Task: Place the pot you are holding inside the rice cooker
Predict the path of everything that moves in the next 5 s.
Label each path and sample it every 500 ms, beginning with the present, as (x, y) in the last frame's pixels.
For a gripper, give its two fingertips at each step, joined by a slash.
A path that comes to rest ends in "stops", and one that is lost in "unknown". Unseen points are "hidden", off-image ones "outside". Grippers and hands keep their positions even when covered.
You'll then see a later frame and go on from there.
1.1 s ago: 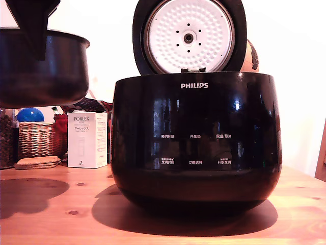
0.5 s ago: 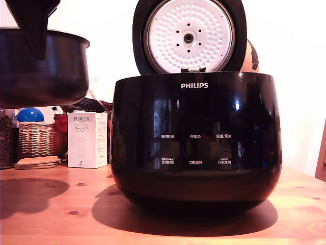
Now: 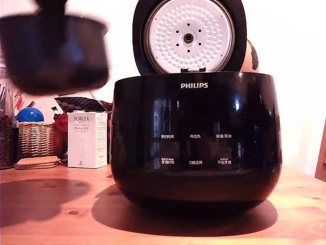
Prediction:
dark metal inner pot: (55, 54) (103, 37) (151, 26) (186, 39) (192, 52) (192, 59) (192, 63) (191, 72) (191, 78) (191, 81) (192, 84)
black robot gripper: (57, 43)/(60, 41) (100, 24)/(102, 21) (142, 10)/(145, 7) (180, 24)/(183, 21) (186, 47)/(188, 44) (171, 61)/(174, 58) (165, 65)/(168, 62) (164, 74)/(167, 71) (164, 78)/(167, 75) (163, 79)/(167, 75) (161, 78)/(168, 74)

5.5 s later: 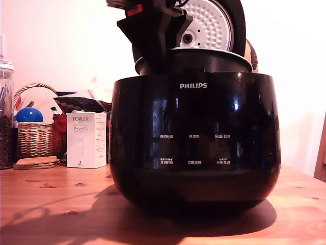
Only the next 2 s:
dark metal inner pot: (193, 86) (193, 89) (193, 101) stops
black robot gripper: (159, 77)/(169, 73) (162, 71)/(172, 65) (155, 70)/(164, 68) (149, 72)/(158, 69) (144, 73)/(154, 69)

